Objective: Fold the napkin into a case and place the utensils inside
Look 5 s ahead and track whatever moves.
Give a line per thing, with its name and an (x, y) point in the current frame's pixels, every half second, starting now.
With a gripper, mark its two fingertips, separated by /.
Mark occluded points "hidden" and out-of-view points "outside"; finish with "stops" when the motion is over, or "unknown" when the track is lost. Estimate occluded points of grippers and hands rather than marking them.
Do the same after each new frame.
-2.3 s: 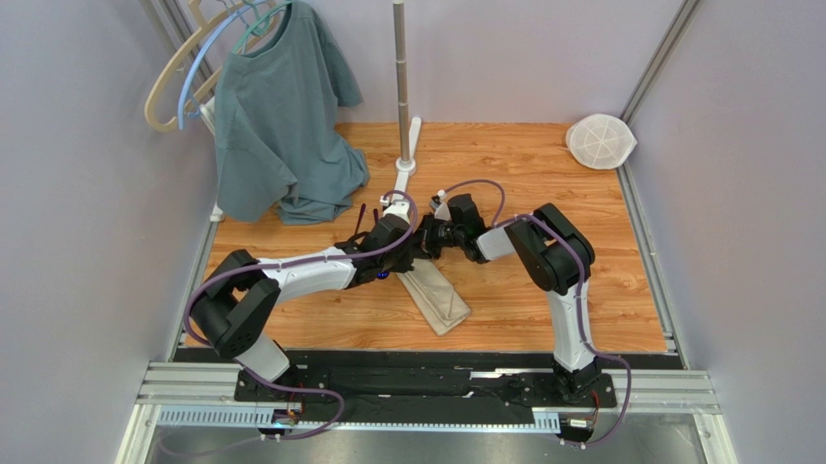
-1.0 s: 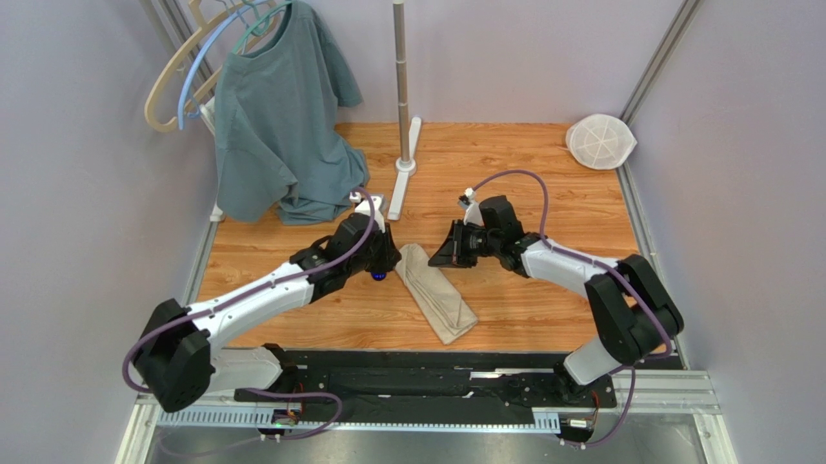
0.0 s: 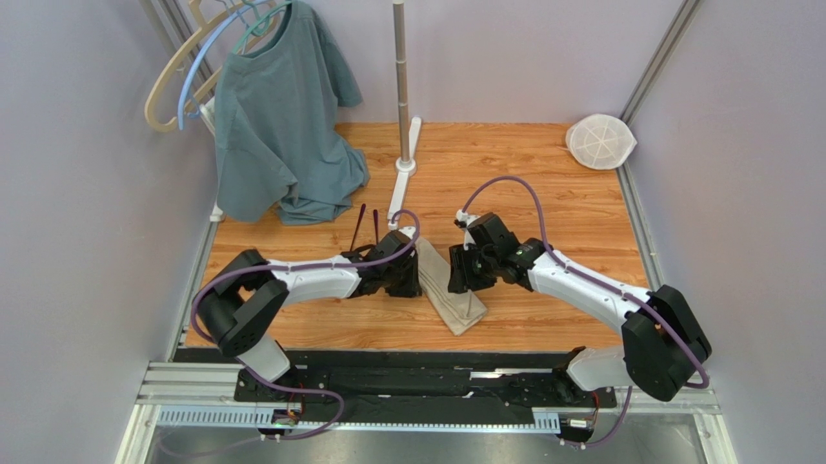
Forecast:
beige cloth napkin: (448, 286) (448, 286) (448, 286) (448, 285) (446, 287) (443, 289) (441, 289) (435, 288) (426, 277) (418, 258) (423, 244)
robot's left gripper: (419, 293)/(420, 293) (432, 302)/(432, 302) (429, 304)/(429, 304) (431, 296)/(431, 296) (431, 295)/(431, 295) (406, 292)/(430, 288) (423, 289)/(438, 285) (424, 289)/(424, 289) (416, 264)/(416, 264) (429, 249)/(429, 249) (412, 211)/(412, 211)
robot's right gripper: (450, 290)/(462, 287) (450, 308)/(464, 301) (455, 310)/(466, 304) (460, 305)/(460, 305) (448, 308)/(448, 308) (444, 314)/(446, 313) (438, 317)/(439, 317) (434, 318)/(442, 316) (463, 280)/(483, 280) (472, 276)/(494, 279) (498, 276)/(519, 283)

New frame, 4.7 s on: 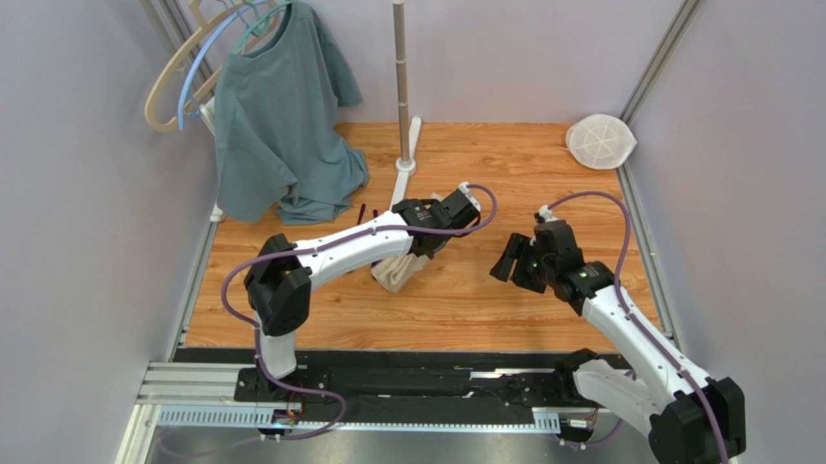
beige cloth napkin: (416, 249) (429, 240) (435, 244) (436, 250) (436, 250) (437, 252) (441, 254) (441, 254) (444, 256) (443, 255) (454, 250)
robot's left gripper: (418, 239)/(418, 239) (428, 216)/(428, 216) (441, 234)/(444, 252) (432, 232)/(450, 247) (423, 244)/(426, 244) (432, 240)/(434, 240) (425, 273)/(426, 273) (423, 263)/(425, 263) (409, 274)/(409, 274) (401, 259)/(401, 259) (412, 247)/(413, 247)
robot's right gripper: (492, 273)/(513, 279) (505, 280)/(525, 288) (518, 293)/(538, 304) (507, 250)/(524, 261) (464, 208)/(473, 215) (463, 229)/(467, 232) (473, 249)/(476, 251) (474, 236)/(477, 238) (479, 250)/(481, 252) (476, 225)/(478, 227) (488, 247)/(489, 248)

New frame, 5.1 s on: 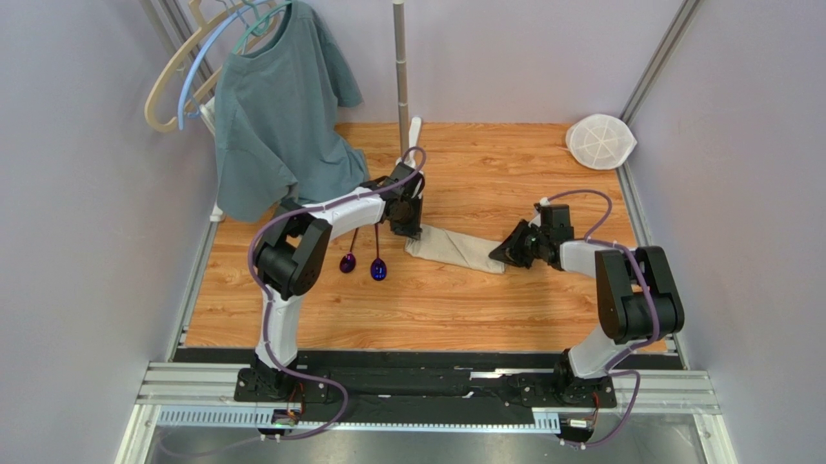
beige cloth napkin: (457, 249) (470, 250) (470, 254) (470, 250) (467, 249) (467, 252) (473, 262) stops
blue-purple metallic spoon: (377, 253) (377, 253) (377, 253) (377, 253) (377, 253) (377, 253) (378, 253) (382, 255) (419, 265) (433, 276) (441, 274)
robot's left gripper: (418, 237)/(418, 237) (455, 212)/(457, 212) (452, 208)/(457, 208) (449, 218)/(452, 217) (442, 211)/(449, 211) (399, 214)/(413, 213) (372, 245)/(387, 243) (387, 251)/(387, 251) (424, 262)/(424, 262) (433, 275)/(433, 275) (401, 262)/(420, 282)
robot's right gripper: (491, 254)/(493, 255) (487, 277)/(488, 279) (484, 279)/(487, 280) (481, 300)/(482, 302) (482, 274)/(484, 275) (480, 282)/(482, 284) (487, 275)/(500, 281) (474, 263)/(493, 271) (433, 243)/(451, 246) (432, 235)/(435, 236) (469, 245)/(469, 246)

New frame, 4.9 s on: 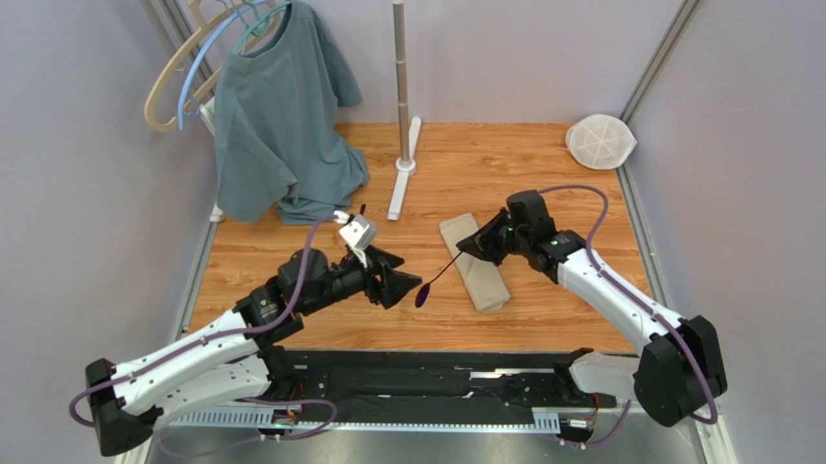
blue-purple metallic spoon: (440, 275) (444, 269) (439, 268) (428, 283) (431, 309) (430, 307) (428, 282) (426, 273) (427, 261) (430, 213) (444, 205)
robot's left gripper: (405, 261)/(422, 278) (405, 268)/(424, 293) (413, 269)/(413, 269) (390, 268)/(390, 268) (401, 288)/(401, 288) (401, 284)/(401, 284) (385, 251)/(392, 257) (394, 242)/(402, 247) (407, 231)/(407, 231) (414, 187)/(414, 187) (430, 178)/(430, 178)
robot's right gripper: (460, 244)/(460, 244) (469, 254)/(469, 254) (462, 246)/(467, 270) (444, 253)/(463, 244) (417, 296)/(424, 275) (417, 304)/(417, 303) (419, 278)/(419, 278) (416, 268)/(416, 268) (422, 258)/(428, 257) (479, 282)/(479, 282) (485, 297)/(485, 297)

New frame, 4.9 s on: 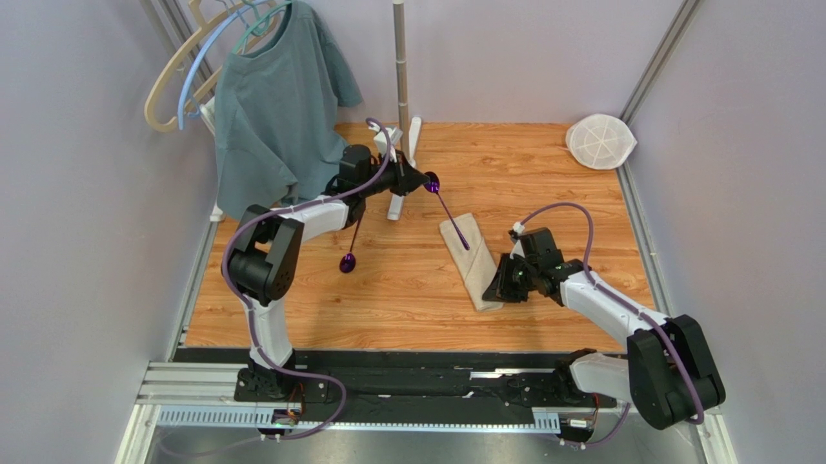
blue-purple metallic spoon: (444, 205) (446, 209) (454, 213) (469, 226) (479, 244) (479, 254) (478, 254) (478, 253) (478, 253) hidden hidden
dark purple metallic spoon: (352, 245) (352, 245) (352, 245) (352, 245) (352, 245) (352, 245) (352, 245) (352, 245) (354, 247) (383, 251) (412, 267)
robot's left gripper: (429, 179)/(429, 179) (433, 183)/(433, 183) (442, 187)/(442, 187) (457, 201)/(457, 201) (467, 219)/(467, 219) (465, 228)/(478, 230) (373, 205)/(397, 207) (338, 256)/(360, 255) (355, 242)/(356, 242) (377, 245)/(377, 245) (420, 273)/(420, 273)
robot's right gripper: (484, 297)/(484, 297) (490, 298)/(490, 298) (493, 300)/(493, 300) (492, 301)/(492, 301) (491, 300)/(491, 300) (490, 300)/(490, 300) (494, 295)/(494, 295) (493, 284)/(493, 284) (494, 284)/(494, 284) (457, 264)/(473, 270) (423, 236)/(437, 245)

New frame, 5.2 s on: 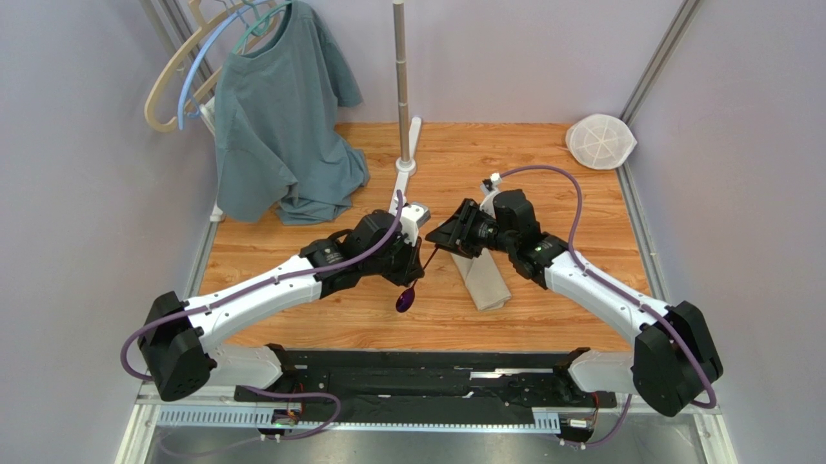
dark purple metallic spoon: (418, 277) (441, 268) (457, 239) (454, 233) (433, 243) (435, 277) (439, 267) (440, 258) stops
robot's left gripper: (423, 273)/(423, 273) (402, 263)/(428, 270) (419, 258)/(430, 250) (427, 227)/(427, 227) (404, 233)/(404, 233) (408, 252)/(408, 252) (413, 241)/(414, 244) (414, 226)/(417, 229) (410, 217)/(419, 224) (413, 215)/(422, 221) (423, 215)/(423, 215)
robot's right gripper: (427, 237)/(435, 242) (464, 235)/(464, 235) (494, 214)/(495, 214) (489, 211)/(500, 220) (466, 268)/(492, 261) (444, 285)/(451, 274) (438, 283)/(438, 283) (436, 273)/(436, 273) (440, 272)/(440, 272) (440, 273)/(440, 273) (449, 262)/(467, 260)

